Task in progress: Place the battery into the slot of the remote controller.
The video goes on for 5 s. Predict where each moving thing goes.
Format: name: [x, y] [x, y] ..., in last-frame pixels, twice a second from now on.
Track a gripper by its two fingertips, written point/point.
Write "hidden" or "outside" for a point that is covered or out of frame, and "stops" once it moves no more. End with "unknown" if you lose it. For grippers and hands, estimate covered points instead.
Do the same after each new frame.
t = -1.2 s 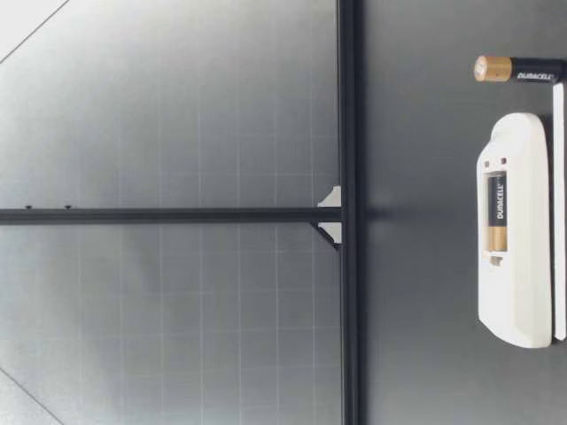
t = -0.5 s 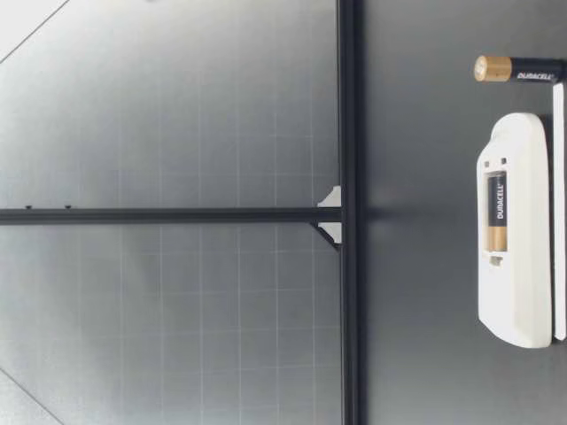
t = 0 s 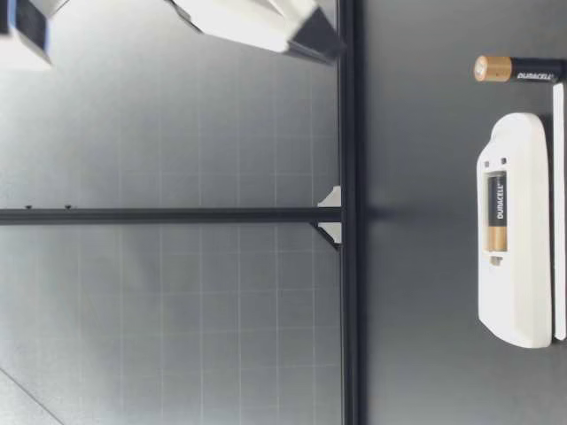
black and copper Duracell battery: [520, 70] [520, 70] [520, 70] [520, 70] [519, 70] [491, 86] [403, 150] [394, 173] [432, 180] [456, 189] [475, 193]
robot's left gripper: outside outside outside outside outside outside [266, 395]/[266, 395] [390, 334]/[390, 334] [457, 315]/[457, 315] [488, 321]/[489, 321] [490, 321]/[490, 321]
robot's right gripper: [327, 36]/[326, 38] [413, 48]/[378, 71] [485, 45]/[440, 68] [509, 50]/[460, 72] [509, 54]/[477, 69] [477, 61]/[461, 69] [380, 130]/[369, 134] [386, 148]/[375, 150] [427, 159]/[414, 160] [448, 167]/[434, 168] [467, 172]/[452, 172]

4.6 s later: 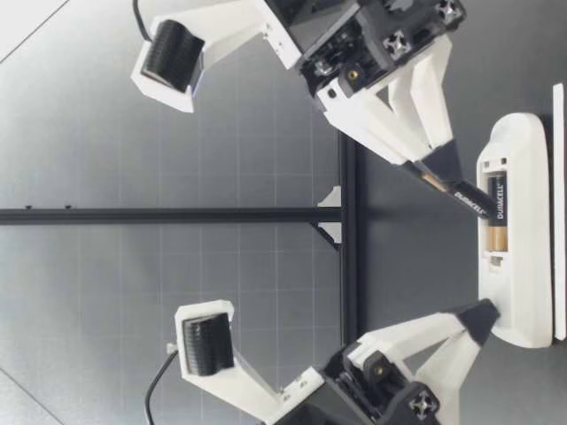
black and copper Duracell battery: [460, 191] [478, 194] [488, 203] [492, 202] [496, 202] [498, 202] [498, 202] [498, 202] [498, 202] [499, 204] [502, 208]
robot's right gripper: [449, 170]/[435, 170] [472, 172]/[457, 172] [485, 177]/[469, 177] [503, 176]/[485, 177] [509, 172]/[464, 177] [365, 166]/[380, 138] [410, 117]/[411, 116] [447, 137]/[448, 136] [458, 149]/[458, 148] [474, 155]/[475, 155] [492, 157]/[492, 157]

